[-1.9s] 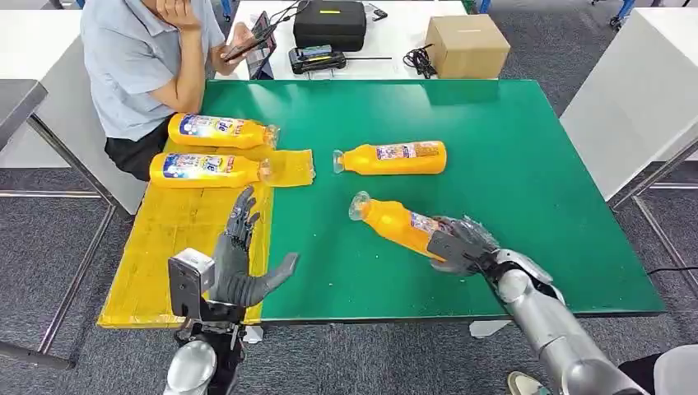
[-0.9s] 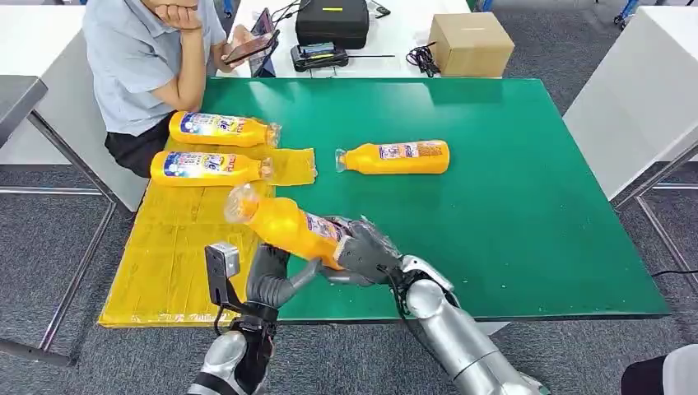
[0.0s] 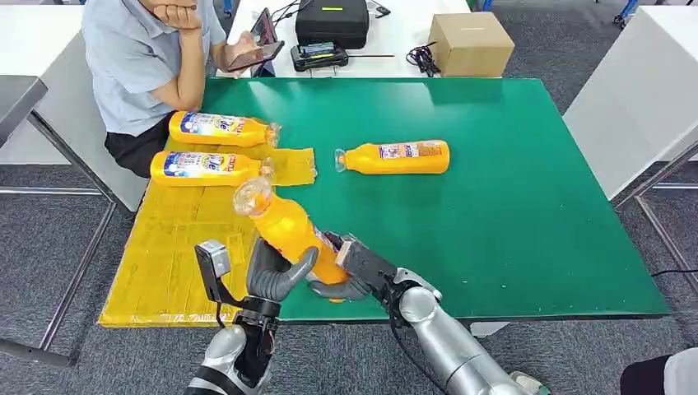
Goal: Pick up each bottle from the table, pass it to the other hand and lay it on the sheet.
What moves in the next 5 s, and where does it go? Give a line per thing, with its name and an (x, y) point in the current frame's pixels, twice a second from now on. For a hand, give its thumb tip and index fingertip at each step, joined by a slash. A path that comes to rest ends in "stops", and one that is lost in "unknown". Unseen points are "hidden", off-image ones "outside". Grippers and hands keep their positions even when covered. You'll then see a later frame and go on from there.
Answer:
orange detergent bottle: (296, 236) (305, 231) (286, 226) (238, 228) (213, 239) (209, 235) (209, 234) (208, 232) (208, 232) (206, 223) (203, 202)
orange detergent bottle: (396, 158) (396, 158) (396, 158) (398, 162) (406, 177) (406, 177) (406, 177) (403, 192) (395, 230) (390, 253) (390, 253)
left robot hand: (315, 249)/(269, 217) (328, 251)/(287, 209) (309, 248)/(286, 193) (261, 246)/(263, 198) (242, 253)/(240, 212) (241, 255)/(240, 205) (247, 259)/(248, 207) (254, 262)/(244, 203) (261, 263)/(222, 192) (270, 267)/(217, 187) (282, 273)/(235, 192)
right robot hand: (309, 285)/(320, 231) (314, 287)/(329, 232) (335, 278)/(338, 231) (351, 276)/(335, 223) (356, 281)/(329, 227) (354, 284)/(331, 230) (345, 278)/(342, 224) (356, 275)/(364, 218) (395, 275)/(404, 213) (418, 276)/(430, 212) (415, 279)/(432, 218)
human hand on the left: (174, 9)/(194, 7) (174, 8)/(194, 6) (210, 32)/(226, 35) (353, 142)/(358, 161) (364, 169)/(367, 187) (363, 171)/(368, 187) (360, 173)/(374, 179) (354, 185)/(369, 189) (344, 210)/(348, 225) (312, 214)/(309, 236) (248, 184)/(244, 208)
human hand on the right: (248, 36)/(260, 46) (267, 49)/(272, 62) (275, 44)/(278, 56) (281, 30)/(286, 45) (277, 37)/(281, 47) (276, 39)/(280, 50) (275, 40)/(280, 51) (274, 40)/(278, 51) (271, 40)/(275, 51) (260, 36)/(266, 47) (236, 26)/(245, 38)

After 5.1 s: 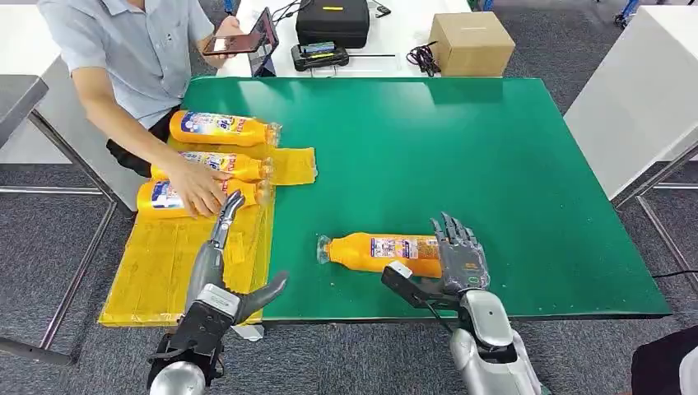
orange detergent bottle: (390, 253) (390, 253) (388, 249) (383, 243) (379, 237) (359, 235) (327, 240) (324, 248) (330, 249) (307, 241) (299, 236)
left robot hand: (285, 275)/(240, 193) (300, 274)/(262, 190) (310, 271)/(274, 188) (313, 267)/(276, 185) (314, 264)/(276, 182) (315, 266)/(279, 198) (318, 272)/(285, 227) (328, 273)/(288, 230) (334, 276)/(296, 228) (330, 273)/(288, 229) (322, 264)/(281, 225)
right robot hand: (414, 279)/(433, 219) (403, 278)/(417, 222) (395, 273)/(407, 218) (392, 270)/(402, 217) (391, 269)/(398, 220) (374, 272)/(379, 222) (346, 279)/(348, 226) (339, 287)/(343, 235) (346, 294)/(351, 241) (326, 292)/(329, 233) (314, 295)/(320, 231)
human hand on the left: (231, 176)/(227, 201) (234, 161)/(237, 189) (228, 136)/(234, 154) (230, 108)/(238, 120) (238, 83)/(249, 92) (246, 74)/(259, 82) (251, 82)/(267, 91) (251, 85)/(266, 95) stops
human hand on the right: (230, 24)/(240, 35) (200, 17)/(211, 31) (185, 21)/(196, 35) (198, 33)/(209, 46) (221, 45)/(232, 58) (240, 55)/(249, 67) (250, 61)/(256, 72) (250, 68)/(257, 78) stops

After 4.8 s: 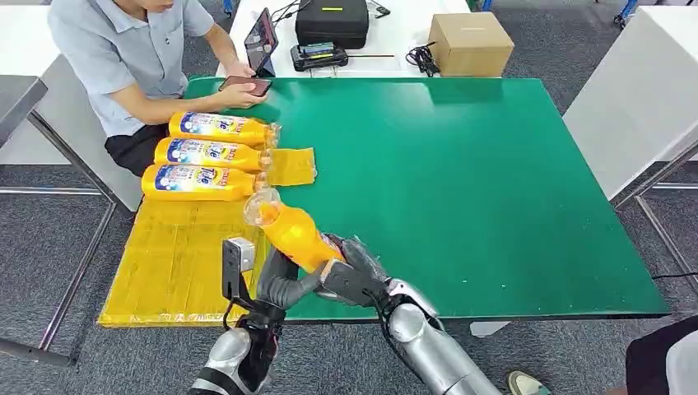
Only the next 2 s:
orange detergent bottle: (302, 240) (296, 232) (293, 226) (276, 220) (252, 222)
left robot hand: (325, 271)/(284, 228) (320, 256)/(277, 223) (318, 250)/(278, 211) (292, 243)/(274, 194) (267, 241)/(263, 194)
right robot hand: (318, 292)/(323, 234) (308, 297)/(317, 228) (303, 313)/(315, 240) (303, 322)/(312, 250) (303, 316)/(307, 245)

